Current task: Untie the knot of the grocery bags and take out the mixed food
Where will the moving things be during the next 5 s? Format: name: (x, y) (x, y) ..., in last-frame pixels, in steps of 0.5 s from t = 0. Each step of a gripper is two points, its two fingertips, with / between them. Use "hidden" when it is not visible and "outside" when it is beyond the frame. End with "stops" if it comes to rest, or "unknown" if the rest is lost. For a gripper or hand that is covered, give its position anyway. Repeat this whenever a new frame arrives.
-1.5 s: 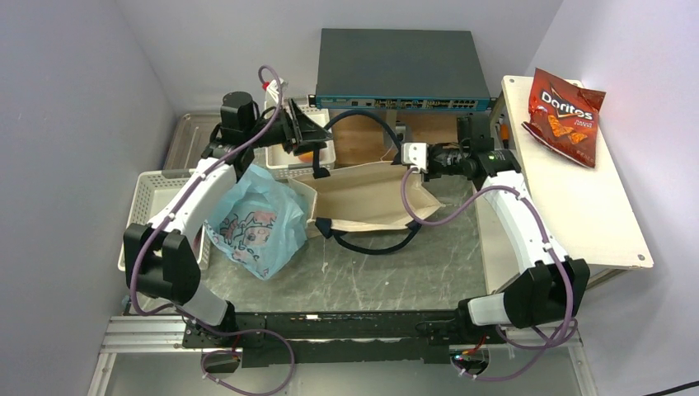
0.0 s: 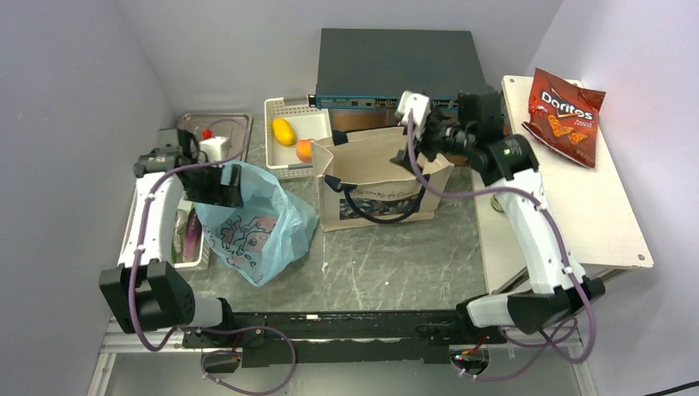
light blue plastic grocery bag: (257, 222) (269, 235) (267, 227) (273, 195) (294, 166) (311, 143) (327, 120) (335, 100) (346, 86) (377, 120) (385, 163)
robot's left gripper: (214, 201)/(243, 205) (274, 224)/(294, 238) (282, 235)/(282, 235) (268, 167)/(268, 167) (329, 179)/(329, 179) (261, 77)/(269, 106) (304, 83)/(320, 138) (364, 115)/(365, 154) (349, 101)/(349, 101) (392, 142)/(392, 142) (369, 189)/(369, 189)
robot's right gripper: (391, 159)/(404, 122) (378, 173)/(389, 138) (373, 178)/(384, 143) (340, 190)/(344, 151) (297, 191)/(296, 156) (345, 128)/(345, 128) (351, 111)/(351, 110) (334, 133)/(334, 133) (385, 110)/(407, 76) (411, 151)/(430, 139) (421, 171)/(444, 157)

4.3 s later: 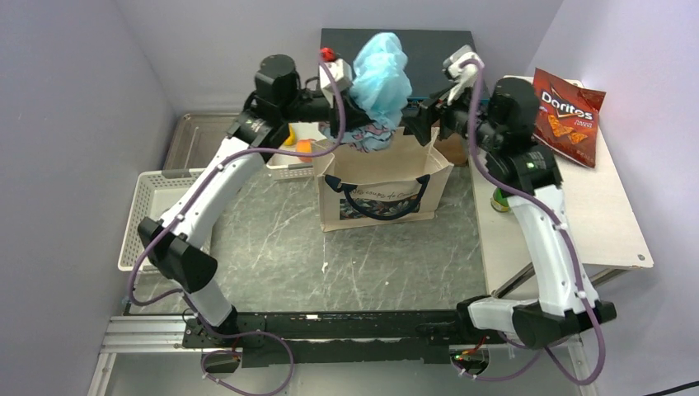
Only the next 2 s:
light blue plastic grocery bag: (372, 94) (382, 150) (389, 177) (383, 174) (379, 174)
robot's left gripper: (380, 117)/(380, 117) (382, 169)/(382, 169) (371, 187)/(369, 208) (382, 141)/(380, 178) (270, 111)/(293, 132)
robot's right gripper: (403, 116)/(429, 97) (420, 165)/(439, 154) (418, 171)/(441, 156) (403, 155)/(417, 145) (395, 152)/(418, 134)

